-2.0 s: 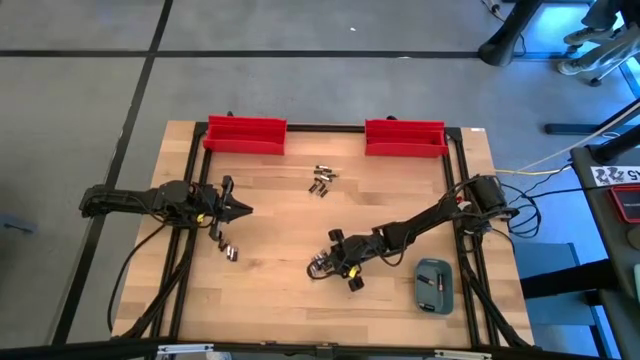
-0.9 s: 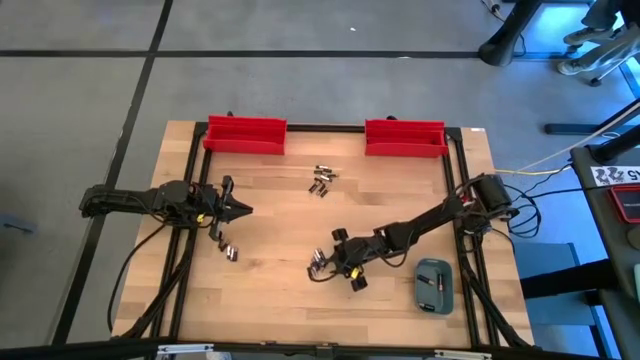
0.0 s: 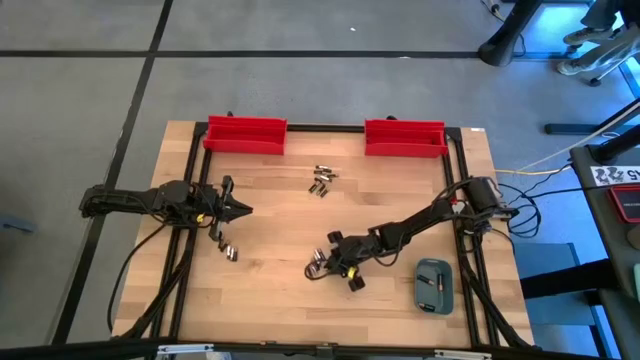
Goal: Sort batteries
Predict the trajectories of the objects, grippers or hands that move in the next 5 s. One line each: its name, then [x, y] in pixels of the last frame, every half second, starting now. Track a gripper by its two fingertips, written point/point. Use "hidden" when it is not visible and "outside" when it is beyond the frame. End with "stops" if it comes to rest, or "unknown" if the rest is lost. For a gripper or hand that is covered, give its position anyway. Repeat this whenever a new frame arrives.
robot's right gripper: [330, 274]/[327, 269] [344, 252]/[344, 251] [383, 130]/[384, 129] [391, 131]/[392, 131] [391, 138]/[393, 137] [394, 135]/[402, 133] [393, 143]/[401, 137] [344, 219]/[345, 208] [322, 255]/[322, 244] [320, 253]/[321, 243] [326, 247]/[327, 236]

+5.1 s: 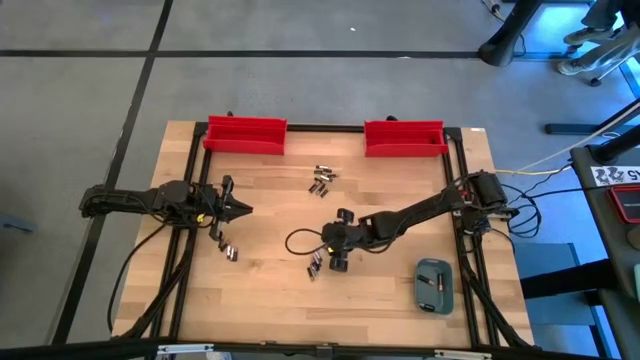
robot's right gripper: [324, 249]/[326, 238] [341, 231]/[345, 222] [353, 226]/[353, 225] [351, 214]/[352, 213] [377, 209]/[388, 200] [383, 213]/[386, 210] [405, 246]/[407, 232] [402, 265]/[401, 250] [405, 276]/[402, 261] [407, 268]/[404, 254] [407, 258]/[406, 251]

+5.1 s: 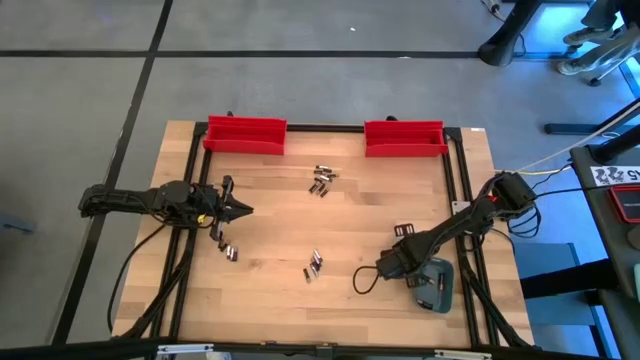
robot's right gripper: [407, 257]/[406, 252] [394, 249]/[394, 249] [377, 155]/[378, 155] [386, 135]/[387, 134] [384, 139]/[389, 136] [386, 131]/[391, 126] [337, 177]/[341, 170] [315, 208]/[317, 201] [311, 217]/[311, 209] [311, 259]/[306, 240] [316, 280]/[308, 260]

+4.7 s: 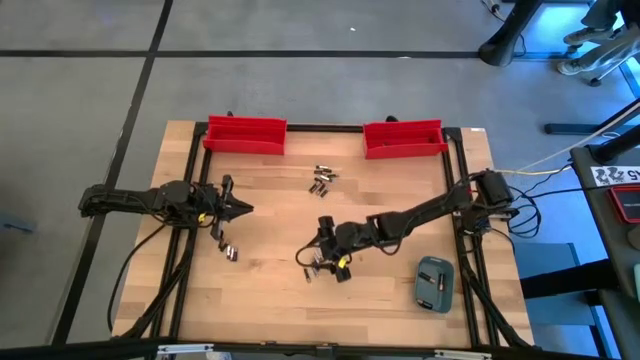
robot's right gripper: [313, 267]/[307, 246] [312, 288]/[302, 268] [310, 300]/[295, 285] [328, 313]/[314, 302] [311, 299]/[300, 288] [309, 284]/[299, 272] [307, 277]/[300, 264] [305, 275]/[299, 261] [307, 269]/[304, 259] [304, 253]/[302, 242] [313, 236]/[312, 227]

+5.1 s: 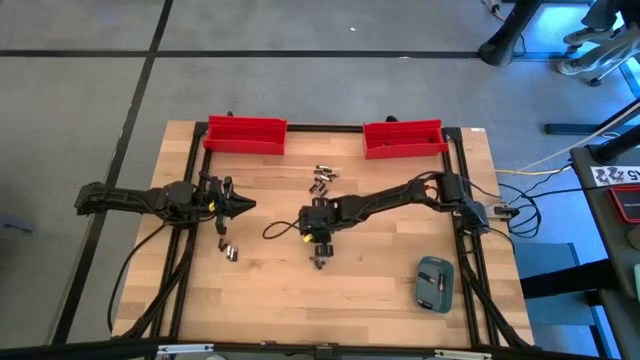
robot's right gripper: [314, 233]/[313, 227] [315, 229]/[316, 218] [332, 234]/[328, 222] [337, 238]/[336, 236] [322, 212]/[321, 211] [324, 158]/[325, 157] [362, 137]/[363, 136] [389, 135]/[389, 134] [379, 140]/[380, 140] [379, 146]/[380, 145] [378, 139]/[385, 134]

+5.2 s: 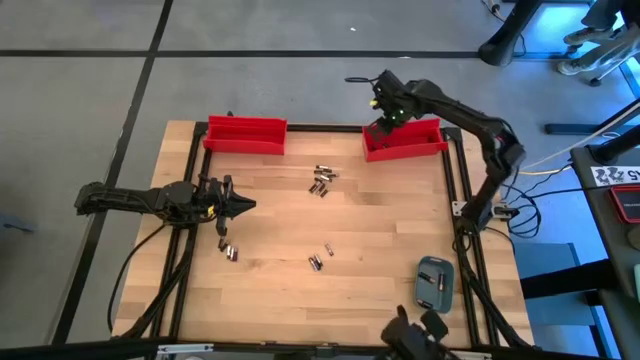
robot's right gripper: [382, 129]/[389, 124] [347, 155]/[351, 147] [344, 213]/[345, 204] [342, 253]/[341, 243] [329, 255]/[329, 240] [325, 249]/[330, 235] [329, 250]/[332, 242] [326, 241]/[326, 239] [272, 166]/[272, 165] [255, 122]/[255, 121] [260, 132]/[260, 131]

